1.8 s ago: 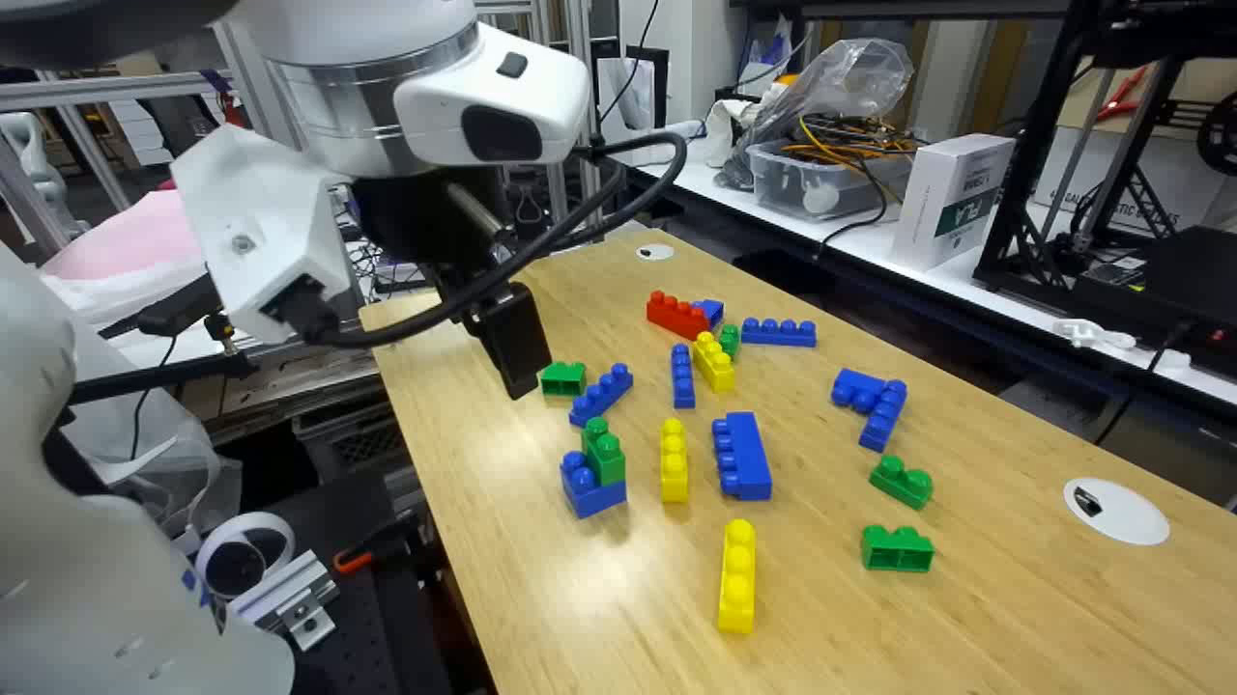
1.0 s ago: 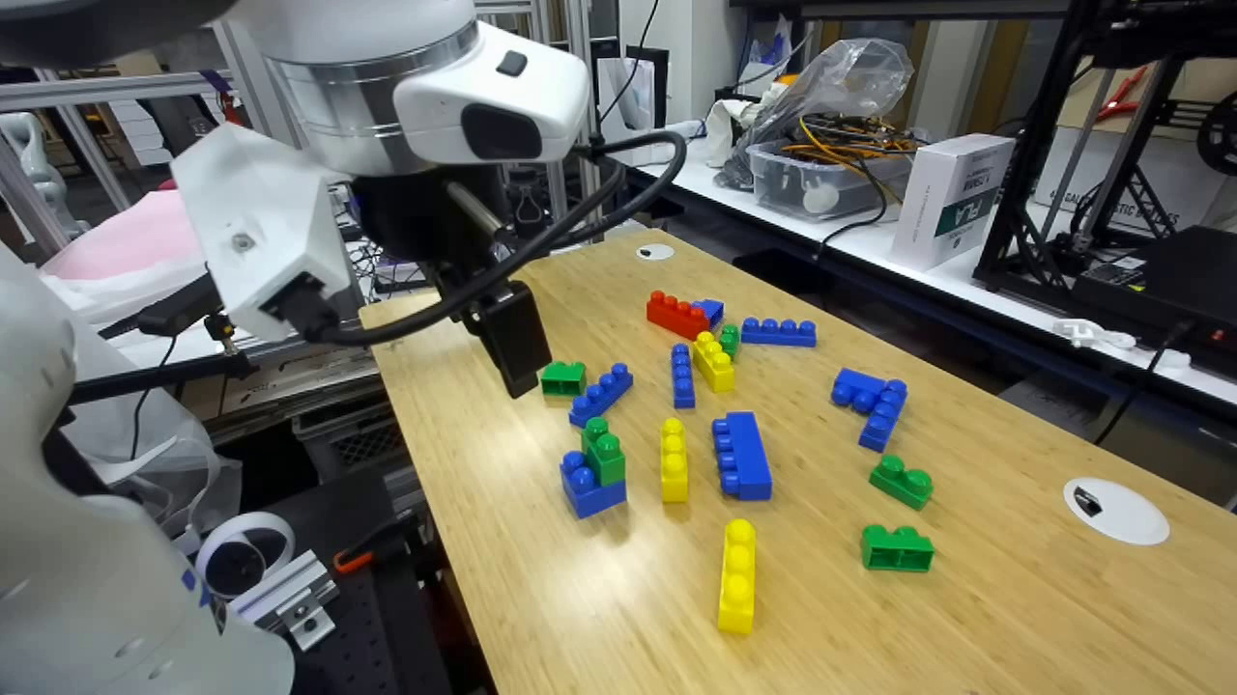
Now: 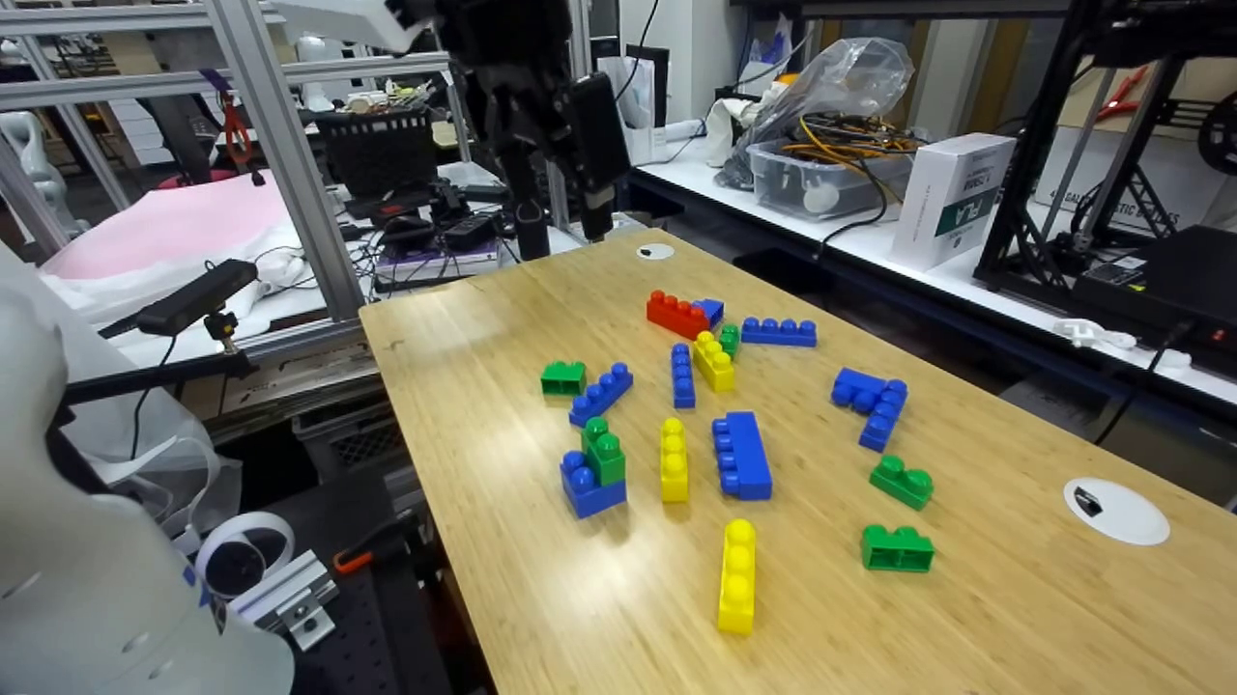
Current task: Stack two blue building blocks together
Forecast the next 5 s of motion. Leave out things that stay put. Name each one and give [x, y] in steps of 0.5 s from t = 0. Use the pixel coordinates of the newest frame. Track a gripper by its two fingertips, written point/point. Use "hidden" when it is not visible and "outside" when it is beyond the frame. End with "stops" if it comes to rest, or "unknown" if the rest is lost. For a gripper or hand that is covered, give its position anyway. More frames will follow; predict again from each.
gripper: [605, 230]/[534, 200] [693, 198]/[623, 174] [755, 244]/[683, 218] [771, 293]/[695, 270] [758, 322]/[683, 306] [742, 335]/[671, 325] [743, 335]/[672, 324] [741, 343]/[674, 337] [728, 359]/[667, 356] [720, 361]/[663, 358] [714, 359]/[658, 356]

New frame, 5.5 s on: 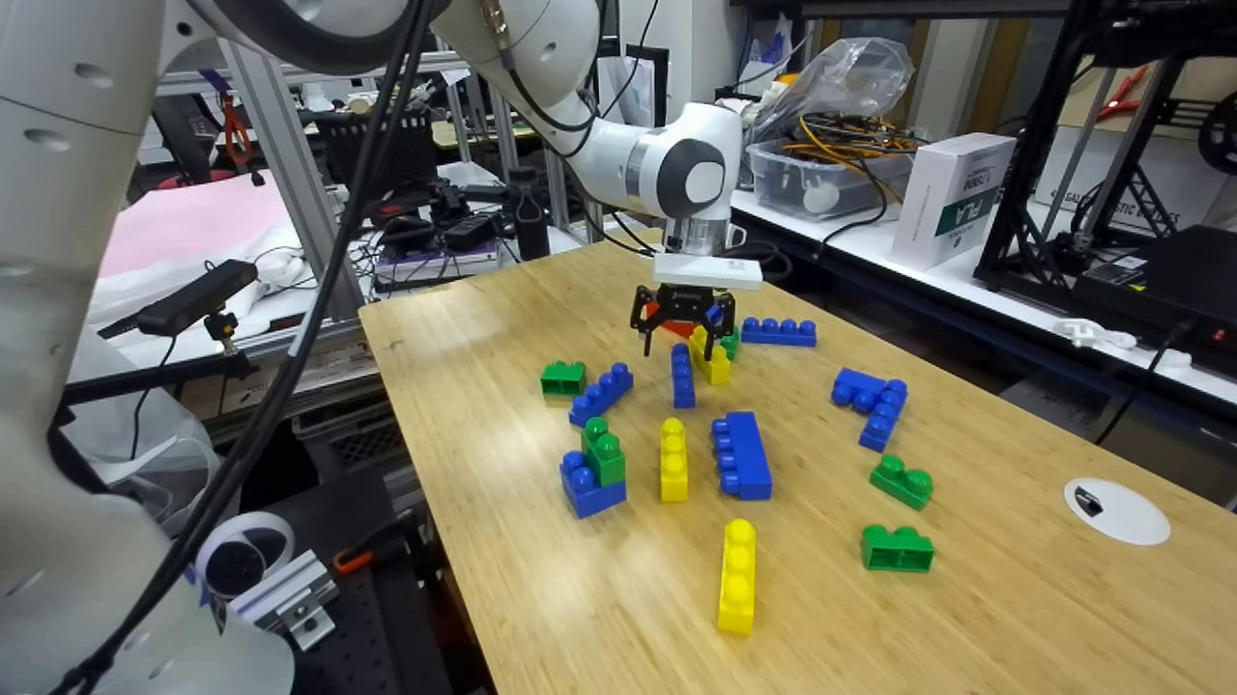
narrow blue building block: [682, 376] [682, 376] [682, 376] [682, 376] [682, 376] [682, 376] [682, 376] [683, 376] [690, 376] [687, 364] [661, 341]
gripper: [704, 358]/[649, 355] [696, 365]/[641, 361] [696, 372]/[642, 369] [700, 377]/[646, 375] [702, 378]/[648, 376] [703, 377]/[649, 375] [706, 376]/[652, 376] [711, 376]/[665, 377] [700, 386]/[680, 387] [698, 375]/[678, 375] [675, 349]/[654, 349]

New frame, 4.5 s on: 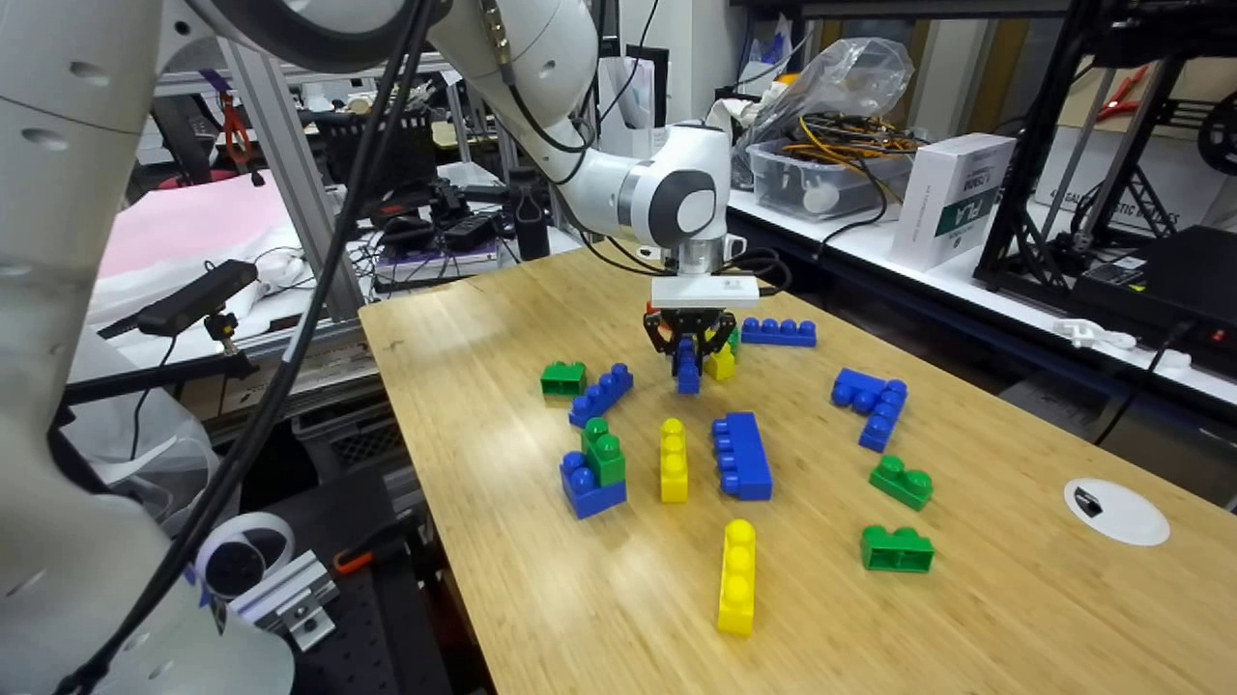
narrow blue building block: [686, 363] [659, 339] [639, 345] [619, 353] [599, 361] [594, 367] [590, 373] [596, 379] [594, 380] [595, 382] [606, 386]
gripper: [697, 372]/[677, 373] [673, 349]/[652, 349] [645, 351]/[624, 350] [622, 360]/[601, 356] [611, 371]/[592, 364] [602, 380]/[583, 372] [601, 385]/[582, 377] [606, 390]/[588, 382] [603, 391]/[586, 383] [600, 391]/[583, 384] [616, 396]/[598, 390]

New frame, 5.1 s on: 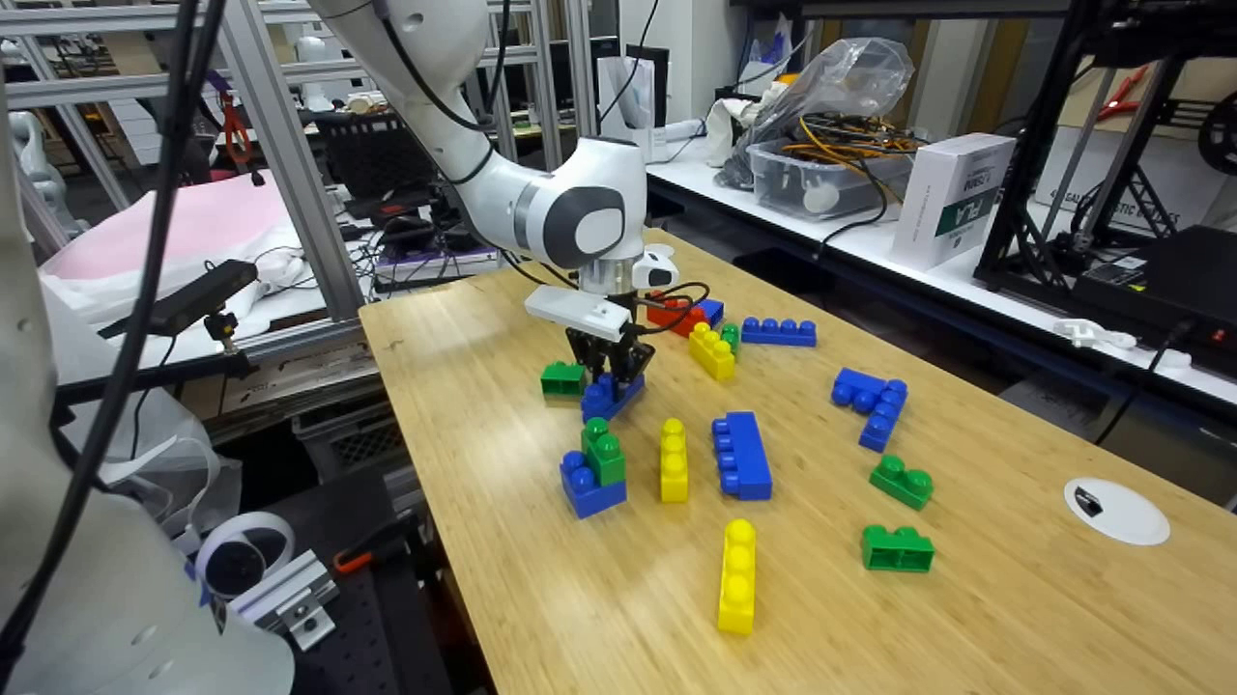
gripper: [618, 397]/[600, 391] [621, 397]/[603, 391] [622, 398]/[604, 392] [628, 400]/[601, 392] [642, 385]/[591, 374] [648, 357]/[600, 350] [635, 347]/[614, 345] [621, 353]/[620, 353] [618, 359]/[617, 358] [617, 366]/[616, 366] [617, 376]/[617, 376]

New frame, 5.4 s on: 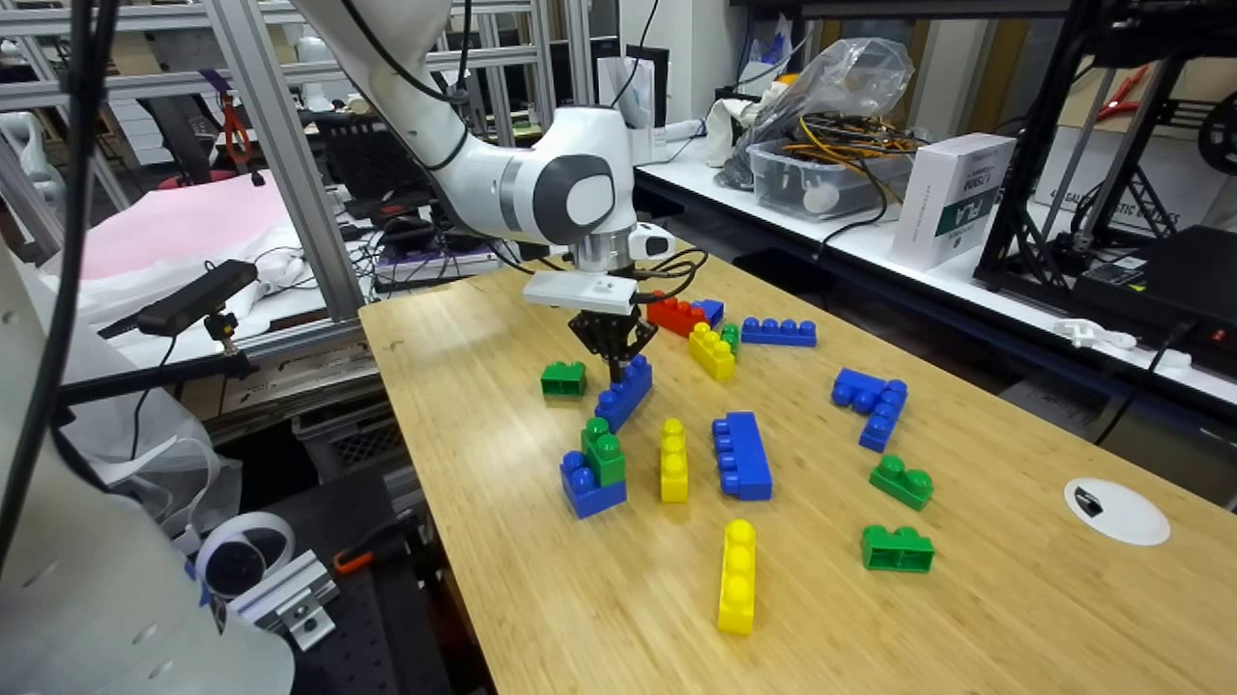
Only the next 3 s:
gripper: [619, 377]/[618, 377] [620, 378]/[619, 378] [625, 356]/[625, 356] [636, 343]/[618, 341] [648, 336]/[602, 329] [658, 324]/[604, 309] [659, 314]/[606, 298]

